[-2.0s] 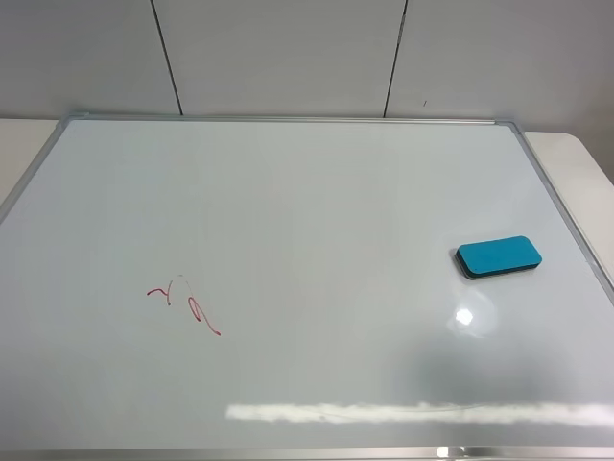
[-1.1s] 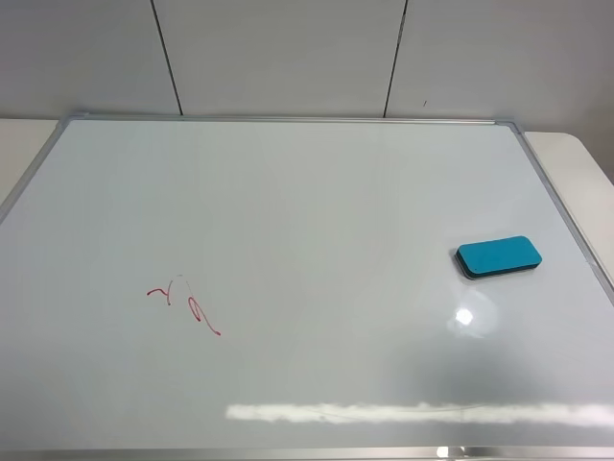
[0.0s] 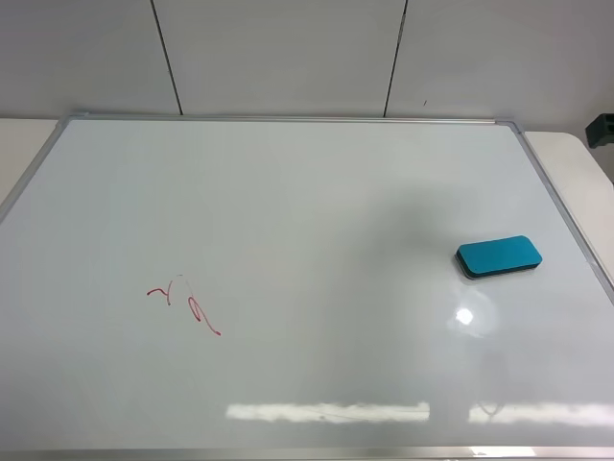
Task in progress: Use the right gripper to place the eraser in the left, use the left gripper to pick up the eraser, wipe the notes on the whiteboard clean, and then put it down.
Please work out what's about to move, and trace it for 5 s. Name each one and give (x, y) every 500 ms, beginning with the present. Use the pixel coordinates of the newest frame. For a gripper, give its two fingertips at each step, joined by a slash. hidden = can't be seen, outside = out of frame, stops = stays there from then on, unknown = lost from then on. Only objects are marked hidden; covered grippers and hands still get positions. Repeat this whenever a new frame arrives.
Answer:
blue whiteboard eraser: (498, 257) (498, 257) (498, 257) (481, 254) (394, 237) (307, 221) (231, 207) (212, 208) (193, 210) (180, 211) (180, 211)
right gripper: outside outside outside (497, 250)/(503, 253) (410, 233)/(415, 235) (323, 215)/(328, 218) (246, 201)/(251, 203) (228, 202)/(233, 204) (209, 204)/(214, 206) (220, 181)/(225, 183) (313, 153)/(319, 155)

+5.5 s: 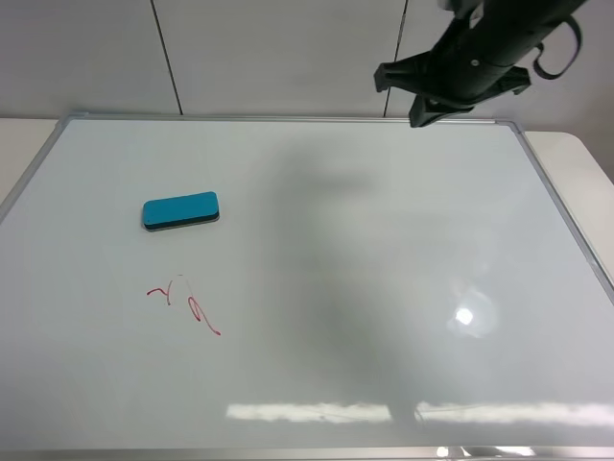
right gripper: (411, 125)/(416, 127) (573, 143)/(579, 145) outside outside outside outside outside outside outside outside outside

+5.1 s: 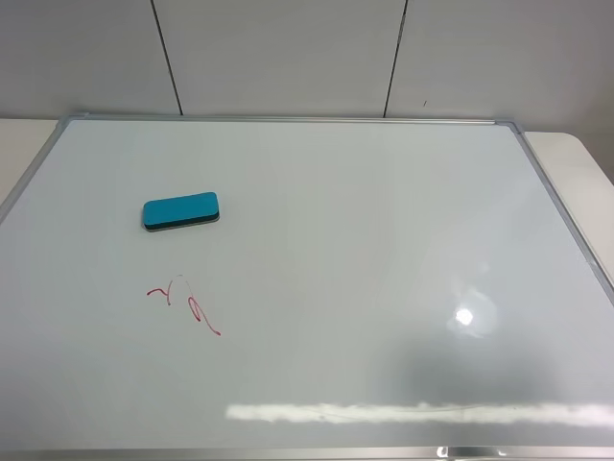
left gripper: outside outside (47, 230)/(29, 188) (122, 234)/(110, 192) (152, 239)/(144, 197) (165, 240)/(158, 199) (172, 241)/(164, 200) (181, 243)/(173, 201) (180, 242)/(171, 202) (176, 238)/(168, 203) (176, 232)/(168, 206)

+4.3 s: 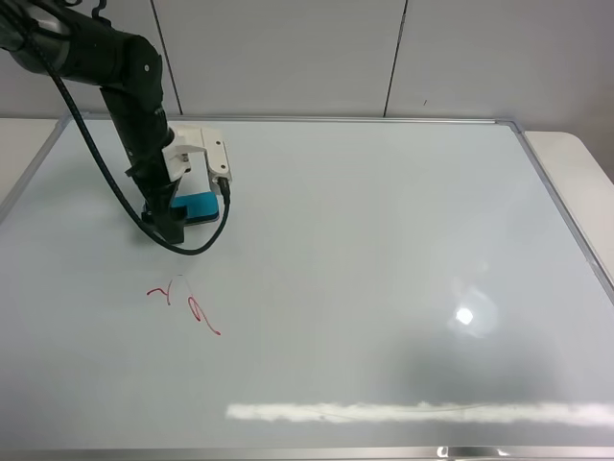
blue whiteboard eraser: (180, 211) (182, 215) (181, 216) (167, 182) (135, 219) (125, 267) (126, 286) (150, 291) (209, 341) (214, 339) (163, 281)
left gripper: (176, 242)/(167, 202) (176, 232)/(169, 205) (176, 232)/(167, 206) (177, 195)/(152, 176) (151, 229)/(115, 216) (142, 279)/(105, 267) (144, 298)/(107, 287) (168, 305)/(131, 293) (226, 362)/(186, 345) (230, 360)/(189, 343) (180, 295)/(142, 285)

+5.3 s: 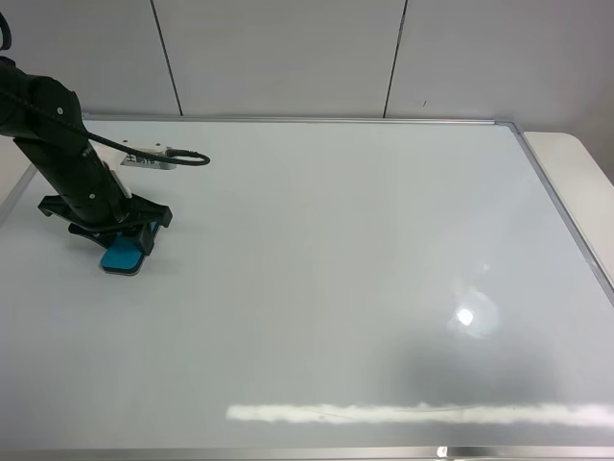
blue whiteboard eraser: (130, 244) (152, 223) (177, 202) (181, 211) stops
left gripper: (149, 255)/(111, 248) (170, 234)/(132, 228) (195, 213)/(157, 208) (200, 218)/(163, 217) (216, 216)/(156, 218) (185, 146)/(105, 145) (146, 69)/(51, 64) outside outside outside outside

